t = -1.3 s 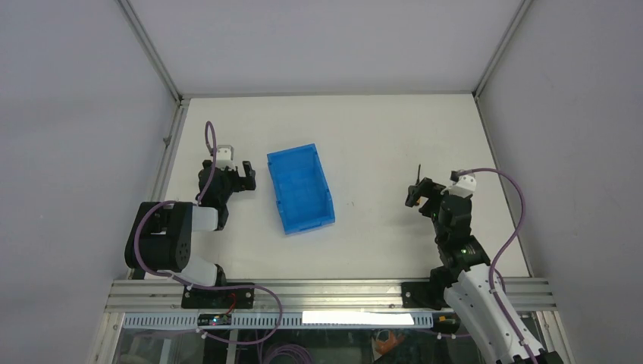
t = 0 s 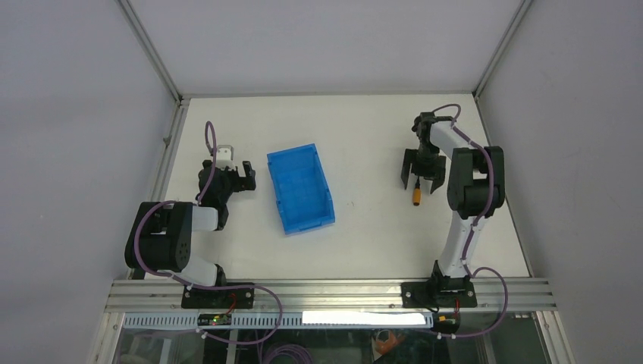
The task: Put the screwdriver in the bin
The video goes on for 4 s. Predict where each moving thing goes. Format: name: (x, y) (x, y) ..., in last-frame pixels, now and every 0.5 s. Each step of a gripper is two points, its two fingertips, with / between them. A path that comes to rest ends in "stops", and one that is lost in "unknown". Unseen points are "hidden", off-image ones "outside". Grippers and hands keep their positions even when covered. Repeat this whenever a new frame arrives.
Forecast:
orange-handled screwdriver: (417, 186) (417, 186) (391, 170) (346, 167) (298, 186) (307, 198) stops
robot's right gripper: (407, 187)/(429, 191) (416, 191)/(417, 191) (414, 166)/(416, 166) (326, 164)/(329, 163) (299, 194)/(301, 193) (302, 199)/(311, 196) (301, 164)/(331, 156) (376, 170)/(405, 169) (395, 179)/(425, 182)

